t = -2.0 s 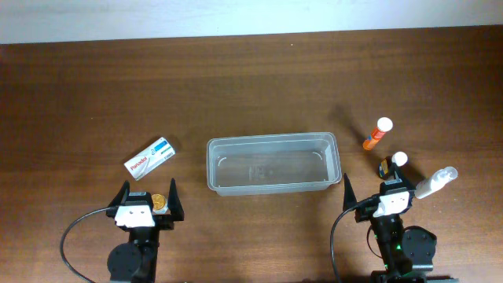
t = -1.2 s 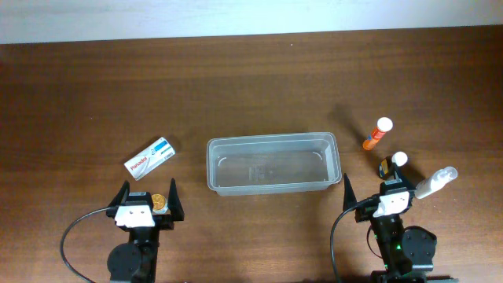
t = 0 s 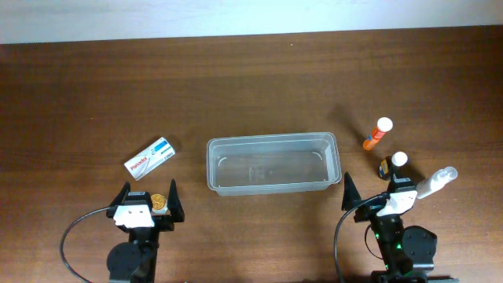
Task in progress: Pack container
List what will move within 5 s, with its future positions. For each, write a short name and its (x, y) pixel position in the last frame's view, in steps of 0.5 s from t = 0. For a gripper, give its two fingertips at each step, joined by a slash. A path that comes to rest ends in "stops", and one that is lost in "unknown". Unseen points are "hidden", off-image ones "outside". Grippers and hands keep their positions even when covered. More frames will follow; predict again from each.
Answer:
orange tube with white cap: (377, 134) (377, 134) (377, 134) (377, 134) (377, 134) (374, 133) (369, 132) (346, 141) (328, 154) (327, 158) (332, 159)
left gripper: (127, 182)/(173, 179) (118, 173)/(168, 171) (135, 173)/(181, 173) stops
right gripper: (347, 172)/(396, 167) (360, 155)/(412, 153) (363, 115)/(410, 115) (366, 117)/(413, 124) (373, 123)/(401, 129) (374, 126)/(390, 129) (370, 125)/(385, 129) (346, 133)/(361, 136) (324, 146)/(340, 148) (321, 146)/(342, 147) (330, 124)/(367, 127)

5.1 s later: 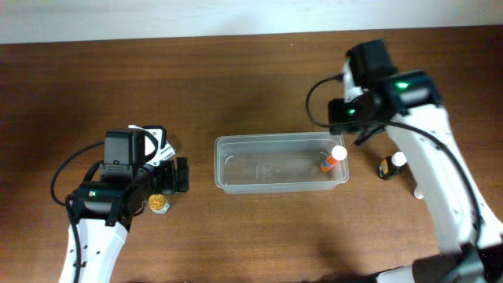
small dark bottle with white cap: (392, 165) (392, 165) (392, 165) (392, 166) (394, 171) (361, 165) (334, 164) (329, 171) stops
right gripper: (332, 119)/(373, 123) (388, 130)/(432, 146) (382, 153)/(415, 168) (386, 158)/(404, 166) (391, 161)/(407, 168) (356, 159)/(373, 164) (326, 160)/(344, 163) (319, 167)/(339, 169) (325, 157)/(352, 160) (370, 150)/(404, 163) (437, 151)/(474, 179)

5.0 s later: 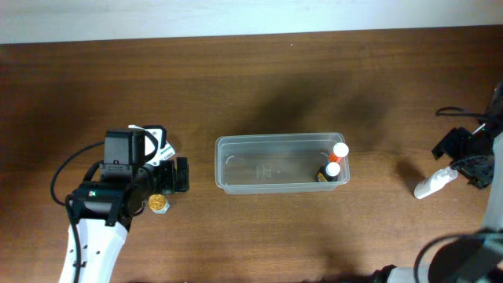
white bottle with clear cap: (435, 182) (435, 182) (435, 182) (432, 182) (391, 148) (343, 134) (323, 145) (304, 150) (285, 155) (277, 157) (277, 157)
left gripper: (138, 173)/(184, 173) (138, 173)/(184, 173) (138, 173)/(184, 173) (138, 173)/(184, 173) (138, 173)/(184, 173) (138, 173)/(184, 173) (138, 173)/(184, 173) (138, 173)/(184, 173) (138, 173)/(184, 173) (135, 166)/(180, 167) (125, 142)/(168, 144)
right gripper: (437, 151)/(474, 179) (432, 159)/(461, 181) (437, 165)/(452, 176) (435, 164)/(450, 175) (391, 138)/(400, 153) (339, 124)/(340, 145) (321, 127)/(323, 148) (328, 123)/(330, 146) (335, 118)/(337, 145) (393, 119)/(398, 144) (398, 144)/(446, 166)

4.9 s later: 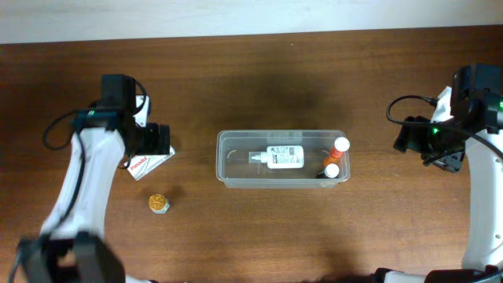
white Panadol box: (149, 158) (150, 160) (155, 159) (179, 134) (247, 159) (249, 169) (251, 174) stops
small jar with gold lid: (159, 204) (159, 204) (159, 204) (159, 204) hidden hidden (159, 204) (159, 204) (159, 204) (159, 204) (162, 186)
left gripper: (123, 140)/(167, 141) (134, 149)/(174, 155) (144, 153)/(167, 157) (168, 128)/(190, 135) (240, 149)/(252, 167) (227, 160)/(241, 171) (141, 166)/(178, 158) (136, 188)/(172, 176) (143, 198)/(171, 187) (151, 207)/(170, 198) (154, 187)/(173, 179)

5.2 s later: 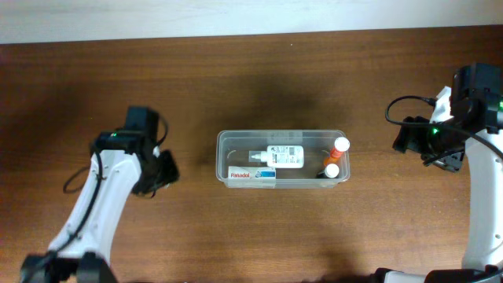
small jar with gold lid: (163, 178) hidden hidden hidden (233, 153) stops
left gripper: (155, 178)/(174, 171) (197, 156)/(216, 154) (226, 156)/(244, 158) (181, 142)/(214, 136) (128, 140)/(170, 126) (117, 170)/(160, 163) (114, 202)/(155, 204) (116, 211)/(155, 216) stops
right gripper: (398, 144)/(446, 166) (398, 144)/(446, 166) (398, 144)/(446, 166) (384, 133)/(431, 147) (366, 126)/(414, 130) (373, 165)/(422, 169) (374, 194)/(422, 197) (368, 186)/(419, 185) (359, 173)/(409, 169) (354, 169)/(404, 165) (354, 169)/(404, 165)

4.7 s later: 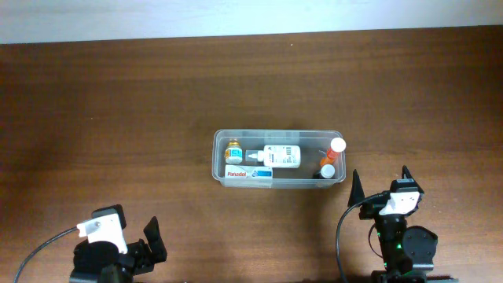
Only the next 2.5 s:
left gripper: (116, 211)/(155, 216) (116, 211)/(155, 216) (131, 190)/(174, 195) (141, 177)/(187, 183) stops

